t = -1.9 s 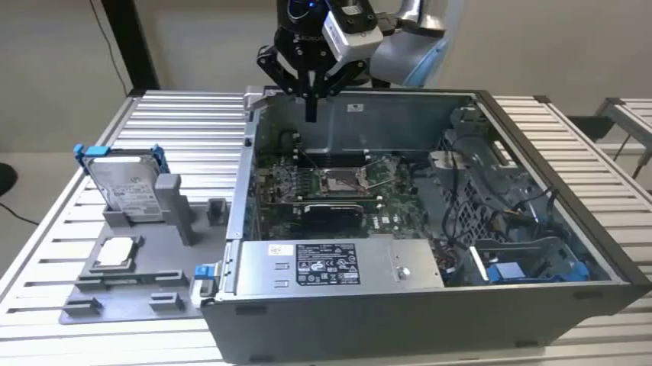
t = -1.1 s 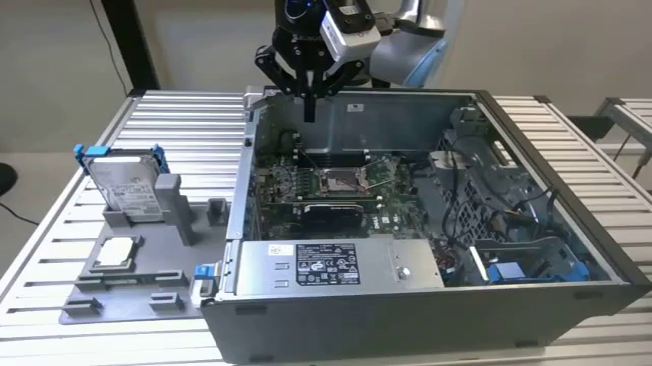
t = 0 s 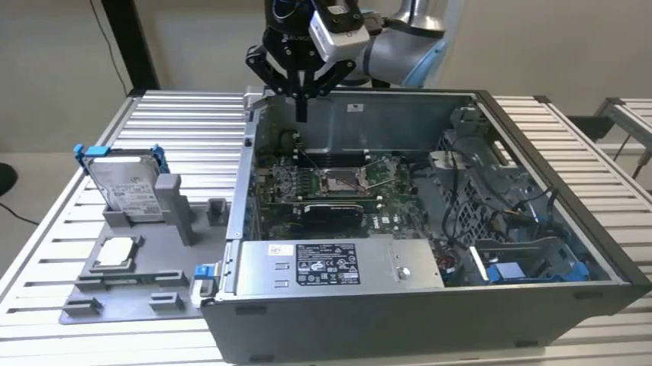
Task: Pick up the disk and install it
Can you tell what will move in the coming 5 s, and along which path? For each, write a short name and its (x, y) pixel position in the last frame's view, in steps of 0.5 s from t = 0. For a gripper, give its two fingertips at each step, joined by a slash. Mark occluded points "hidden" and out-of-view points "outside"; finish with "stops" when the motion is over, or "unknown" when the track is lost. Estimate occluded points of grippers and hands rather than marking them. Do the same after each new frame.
gripper: (301, 118)/(301, 118) (296, 118)/(296, 118) (289, 118)/(289, 118) (282, 118)/(282, 118) (277, 118)/(277, 118) (270, 118)/(270, 118) (265, 115)/(265, 115) (260, 114)/(260, 114) (256, 113)/(256, 113) (252, 113)/(252, 113) (247, 112)/(247, 112)

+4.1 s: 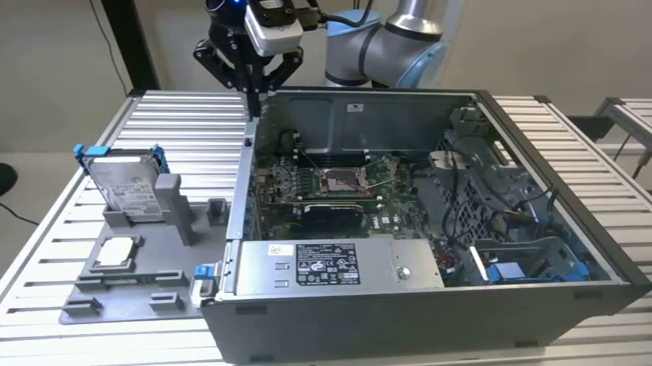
gripper: (255, 113)/(255, 113) (251, 112)/(251, 112) (246, 112)/(246, 112) (241, 112)/(241, 112) (234, 112)/(234, 112) (226, 112)/(226, 112) (216, 113)/(216, 113) (211, 113)/(211, 113) (208, 113)/(208, 113) (201, 113)/(201, 113) (191, 113)/(191, 113)

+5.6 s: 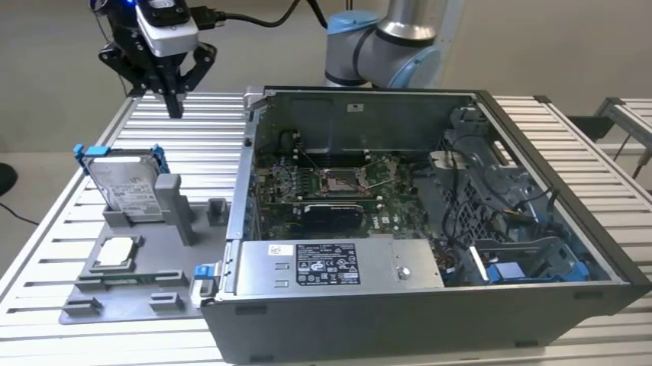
gripper: (177, 114)/(177, 114) (166, 115)/(166, 115) (152, 115)/(152, 115) (134, 115)/(134, 115) (116, 116)/(116, 116) (100, 117)/(100, 117) (88, 120)/(88, 120) (82, 121)/(82, 121) stops

